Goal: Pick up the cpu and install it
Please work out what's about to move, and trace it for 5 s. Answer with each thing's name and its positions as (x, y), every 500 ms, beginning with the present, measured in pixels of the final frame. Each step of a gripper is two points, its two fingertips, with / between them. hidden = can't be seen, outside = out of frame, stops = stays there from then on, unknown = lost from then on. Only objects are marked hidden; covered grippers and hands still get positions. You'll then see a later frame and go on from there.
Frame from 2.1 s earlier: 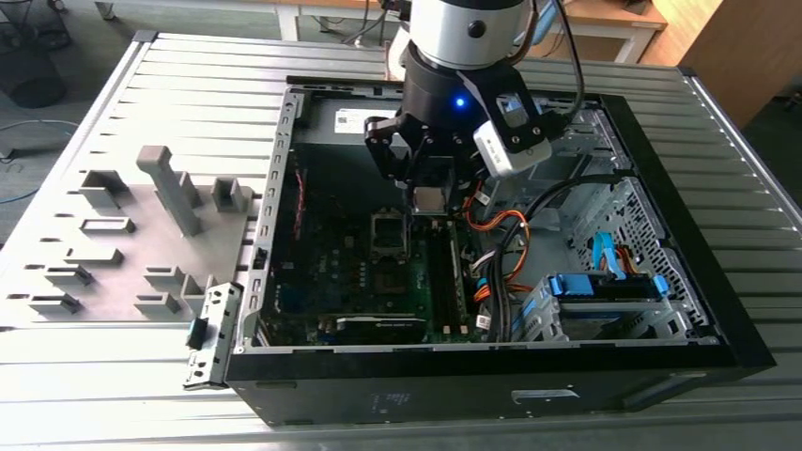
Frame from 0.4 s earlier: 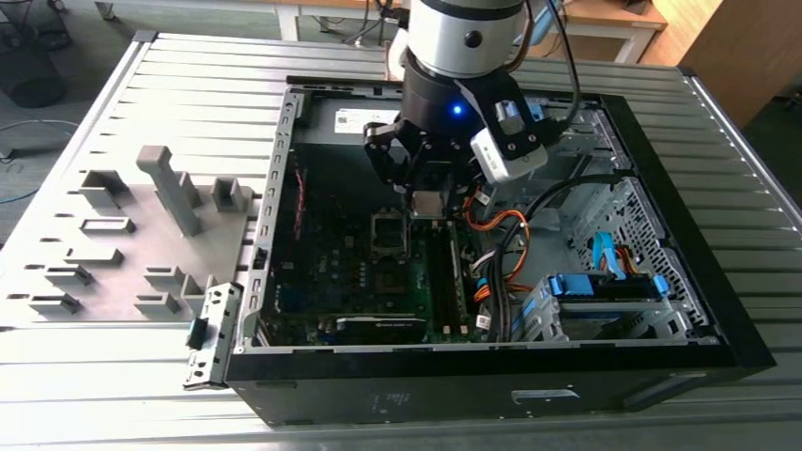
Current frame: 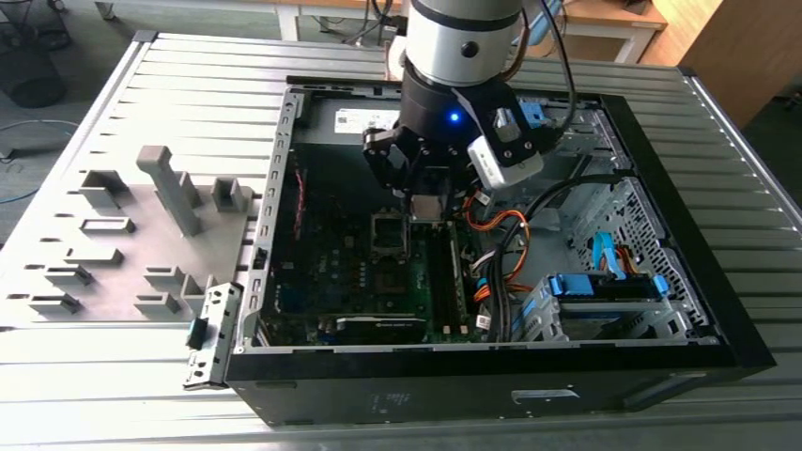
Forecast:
square silver CPU: (426, 208) (424, 213) (423, 217) (421, 222) (420, 224) (419, 226) (418, 227) (414, 228) (411, 229) (408, 231) (405, 232)
gripper: (446, 208)/(413, 209) (444, 213)/(411, 214) (443, 218)/(410, 218) (441, 223)/(409, 224) (440, 227)/(408, 227) (440, 227)/(408, 228) (439, 228)/(407, 229) (435, 229)/(403, 230) (429, 231)/(397, 232) stops

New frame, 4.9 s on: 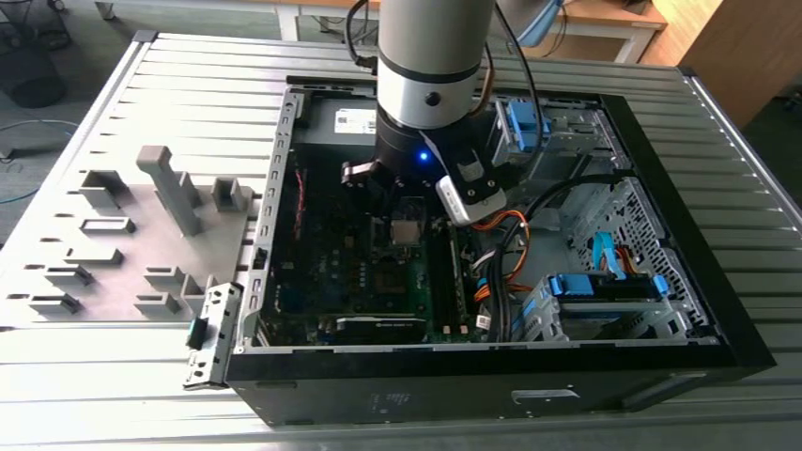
square silver CPU: (405, 232) (403, 233) (400, 238) (398, 243) (395, 248) (393, 253) (392, 258) (392, 263) (391, 267) stops
gripper: (426, 234)/(394, 235) (425, 235)/(393, 236) (422, 239)/(391, 240) (420, 245)/(388, 246) (417, 250)/(386, 251) (415, 253)/(384, 255) (414, 258)/(383, 259) (413, 264)/(382, 265) (412, 268)/(382, 269) stops

